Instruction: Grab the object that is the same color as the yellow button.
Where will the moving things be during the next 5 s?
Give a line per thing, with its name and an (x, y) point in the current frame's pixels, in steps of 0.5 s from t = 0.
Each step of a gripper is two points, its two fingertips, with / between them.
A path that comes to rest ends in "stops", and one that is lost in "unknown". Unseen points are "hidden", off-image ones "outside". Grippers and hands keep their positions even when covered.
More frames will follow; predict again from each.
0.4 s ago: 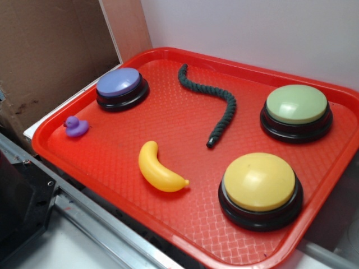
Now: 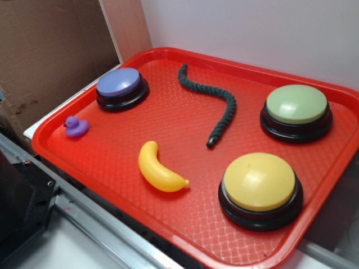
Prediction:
yellow toy banana: (159, 171) (159, 171) (159, 171) (159, 171) (159, 171) (159, 171) (159, 171) (163, 169) (170, 164) (177, 159) (181, 156)
robot's right gripper: outside outside outside/(143, 18) (129, 42)/(90, 75) (147, 83)/(96, 103) (160, 127)/(116, 148) (150, 137)/(111, 159) (148, 123)/(118, 152) (169, 144)/(144, 174) (190, 157)/(169, 183) (200, 173)/(186, 189)

